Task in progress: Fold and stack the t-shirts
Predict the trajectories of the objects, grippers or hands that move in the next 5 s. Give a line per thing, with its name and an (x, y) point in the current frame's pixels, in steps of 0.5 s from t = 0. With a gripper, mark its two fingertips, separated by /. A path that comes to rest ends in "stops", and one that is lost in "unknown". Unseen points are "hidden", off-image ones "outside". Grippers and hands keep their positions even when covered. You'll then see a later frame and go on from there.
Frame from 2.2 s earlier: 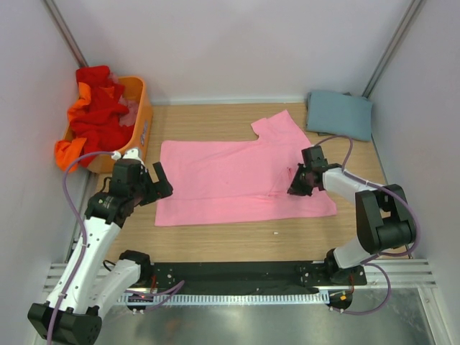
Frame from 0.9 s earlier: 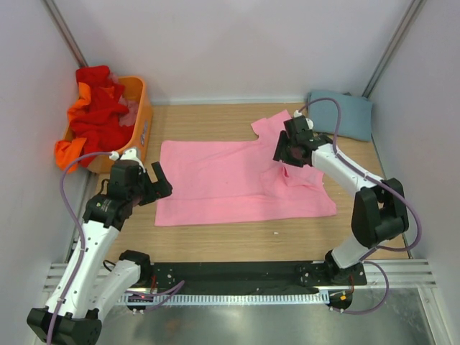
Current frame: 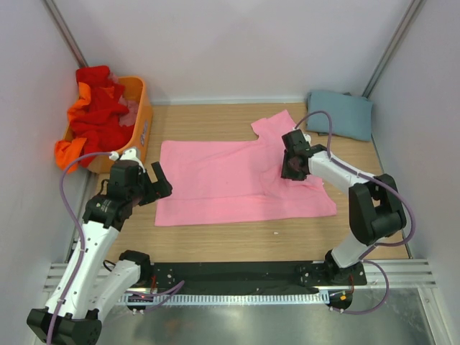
robot's left gripper: (146, 195)/(170, 186) (146, 195)/(170, 186) (146, 195)/(171, 186) (145, 193)/(169, 185) (145, 193)/(169, 185) (144, 193)/(168, 185) (151, 181)/(175, 171) (163, 138)/(186, 129) (169, 134)/(190, 127) (165, 142)/(185, 136) (173, 141)/(189, 134)
robot's right gripper: (285, 177)/(293, 179) (289, 167)/(290, 167) (294, 151)/(314, 151) (285, 99)/(303, 105) (278, 105)/(290, 112) (282, 116)/(287, 118) (287, 119)/(287, 119) (294, 108)/(294, 108) (305, 124)/(305, 124) (319, 120)/(320, 121) (316, 122)/(317, 123)

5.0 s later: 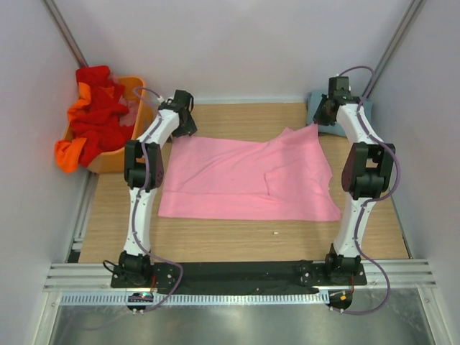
pink t-shirt: (251, 178) (251, 178) (251, 178) (250, 178) (247, 183) (246, 188) (246, 192) stops
robot's left gripper: (172, 141)/(189, 134) (175, 139)/(187, 133) (181, 136)/(182, 135) (178, 138)/(178, 138) (167, 147)/(168, 147) (159, 159)/(159, 159) (160, 170)/(160, 170) (142, 188)/(165, 181) (146, 182)/(167, 174) (156, 195)/(175, 187) (144, 190)/(165, 184)
robot's right gripper: (316, 122)/(317, 123) (314, 122)/(315, 123) (312, 122)/(313, 123) (309, 120)/(309, 120) (315, 141)/(315, 142) (323, 150)/(324, 150) (326, 160)/(326, 161) (317, 173)/(339, 183) (314, 169)/(334, 179) (280, 157)/(297, 161) (283, 161)/(293, 163)

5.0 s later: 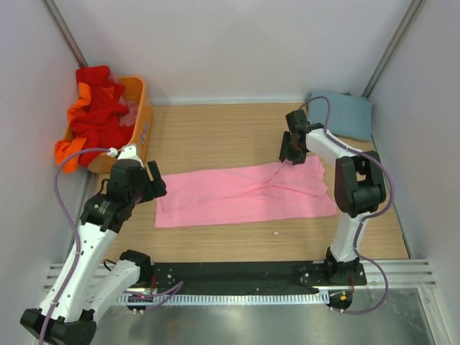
robot's left gripper: (144, 190)/(165, 184) (145, 191)/(166, 185) (145, 191)/(165, 185) (145, 191)/(165, 186) (145, 191)/(165, 185) (144, 191)/(165, 185) (145, 191)/(165, 186) (145, 192)/(165, 187) (145, 193)/(166, 188) (155, 192)/(166, 188) (159, 188)/(168, 185)
robot's right gripper: (283, 161)/(293, 163) (284, 164)/(288, 165) (283, 165)/(290, 166) (283, 166)/(288, 166) (285, 166)/(285, 166) (284, 184)/(284, 184) (276, 203)/(288, 203) (291, 181)/(307, 184) (296, 201)/(306, 203) (281, 178)/(292, 181) (277, 181)/(286, 183)

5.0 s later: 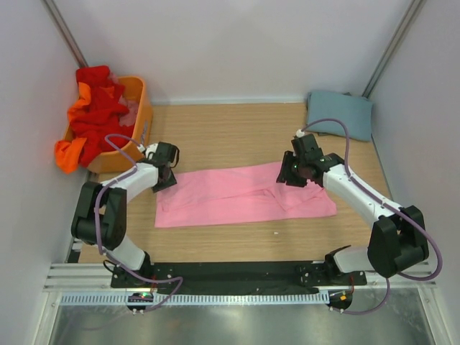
pink t-shirt: (247, 194) (247, 194) (247, 193) (240, 191) (239, 191) (235, 184) stops
robot's left gripper: (159, 188)/(168, 185) (161, 182)/(164, 180) (162, 174)/(162, 174) (152, 165)/(164, 157) (161, 170)/(175, 163) (178, 193)/(190, 187) (226, 234)/(244, 229) (192, 209)/(208, 205) (185, 232)/(196, 229) (192, 241)/(203, 238) (195, 242)/(204, 239)
robot's right gripper: (277, 181)/(286, 183) (275, 183)/(284, 185) (276, 185)/(284, 187) (276, 187)/(284, 189) (278, 192)/(291, 195) (260, 156)/(273, 159) (228, 133)/(242, 134) (255, 153)/(274, 155) (260, 234)/(275, 237) (243, 251)/(257, 254) (247, 251)/(257, 254)

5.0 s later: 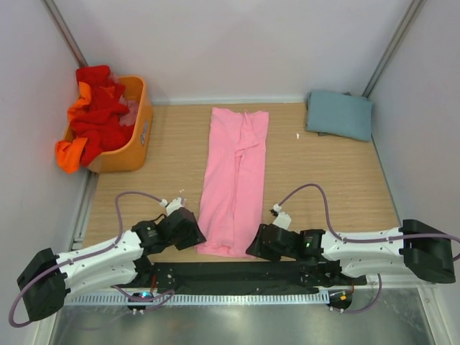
pink t-shirt: (234, 184) (234, 184) (234, 185) (234, 187) (234, 178) (234, 167) (234, 164) stops
robot's left gripper: (195, 242)/(204, 239) (203, 241)/(203, 241) (203, 241)/(203, 241) (204, 249)/(204, 249) (206, 228)/(206, 228) (204, 198)/(205, 198) (205, 182)/(205, 182) (204, 177)/(205, 177) (208, 171)/(208, 170) (195, 147)/(209, 143) (198, 166)/(208, 162)
robot's right gripper: (247, 251)/(257, 254) (251, 254)/(260, 257) (255, 257)/(256, 257) (270, 254)/(271, 254) (268, 225)/(269, 225) (269, 196)/(270, 196) (267, 182)/(268, 182) (264, 174)/(265, 174) (266, 168)/(267, 168) (263, 135)/(280, 137) (258, 163)/(261, 163)

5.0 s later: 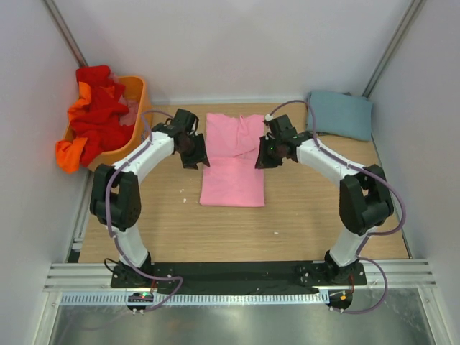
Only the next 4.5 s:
pink t-shirt: (234, 161) (234, 161) (234, 161) (234, 161) (234, 161) (234, 161) (235, 165) (237, 175) (236, 177) (234, 175)
robot's left gripper: (199, 168)/(209, 164) (208, 163)/(216, 160) (196, 155)/(203, 153) (180, 176)/(190, 172) (189, 202)/(201, 196) (196, 202)/(204, 198) (203, 202)/(203, 202) (208, 210)/(208, 210) (198, 214)/(198, 213) (196, 178)/(196, 178)
robot's right gripper: (257, 166)/(259, 166) (254, 186)/(255, 186) (265, 199)/(269, 199) (261, 208)/(276, 210) (253, 201)/(265, 204) (254, 201)/(261, 202) (257, 203)/(261, 203) (266, 213)/(267, 214) (268, 211)/(269, 211) (264, 179)/(266, 180)

